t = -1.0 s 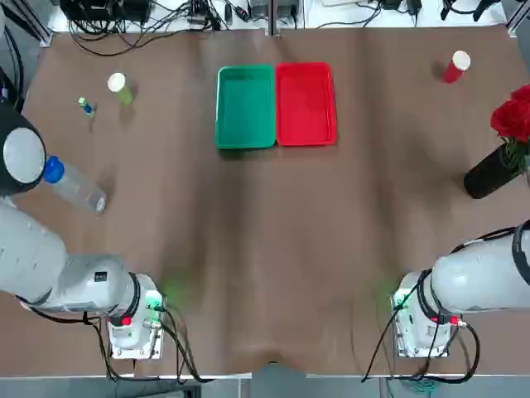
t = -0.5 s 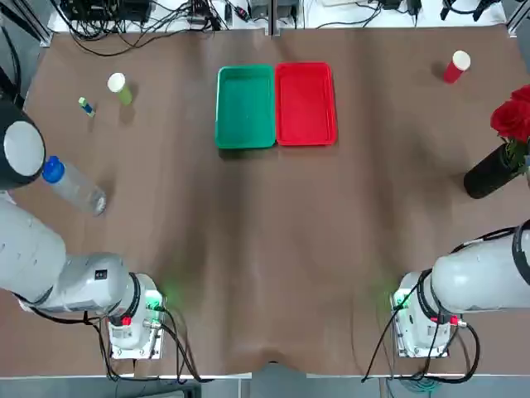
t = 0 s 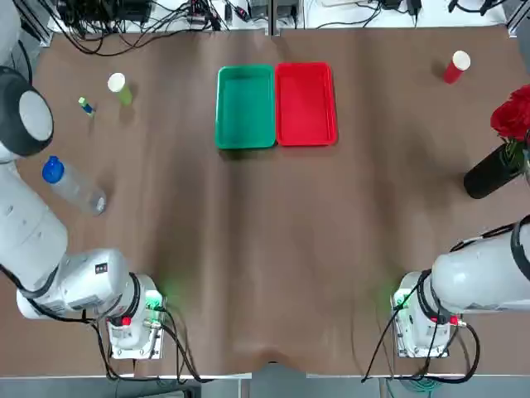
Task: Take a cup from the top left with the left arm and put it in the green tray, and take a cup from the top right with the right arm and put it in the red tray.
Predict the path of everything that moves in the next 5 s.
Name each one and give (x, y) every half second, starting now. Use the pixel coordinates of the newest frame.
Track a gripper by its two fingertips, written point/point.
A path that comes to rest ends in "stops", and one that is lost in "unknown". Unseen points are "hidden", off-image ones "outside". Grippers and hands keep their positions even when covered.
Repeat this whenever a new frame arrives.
green paper cup: (120, 89) (120, 89) (120, 89) (120, 86) (137, 73) (176, 66) (220, 79) (240, 94) (243, 100) stops
red paper cup: (456, 66) (456, 66) (456, 66) (456, 66) (456, 67) (457, 68) (456, 69) (446, 65) (411, 55) (361, 60) (322, 79)
left gripper: outside (128, 59)/(104, 63) (130, 77)/(114, 81) (130, 83)/(117, 86) (145, 68)/(130, 70) (184, 56)/(165, 59) (229, 69)/(211, 71) (249, 87)/(231, 87) (253, 84)/(234, 88) (253, 67)/(233, 78) outside
right gripper: (450, 11)/(481, 15) (452, 37)/(478, 44) (447, 49)/(471, 52) (442, 56)/(464, 58) (440, 61)/(461, 64) (443, 64)/(462, 68) (446, 65)/(464, 69) (437, 58)/(455, 62) (403, 44)/(422, 47) (353, 48)/(371, 51) (314, 70)/(332, 72)

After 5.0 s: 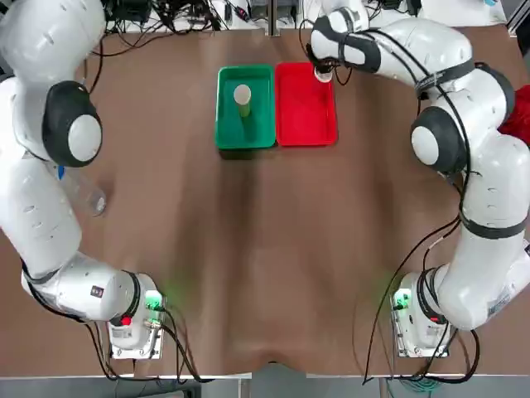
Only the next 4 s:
red paper cup: (322, 79) (314, 92) (311, 98) (307, 101) stops
right gripper: (314, 70)/(332, 72) (306, 84)/(324, 86) (302, 90)/(320, 92) (298, 92)/(317, 96) (304, 76)/(322, 84) (333, 33)/(352, 43) outside outside outside

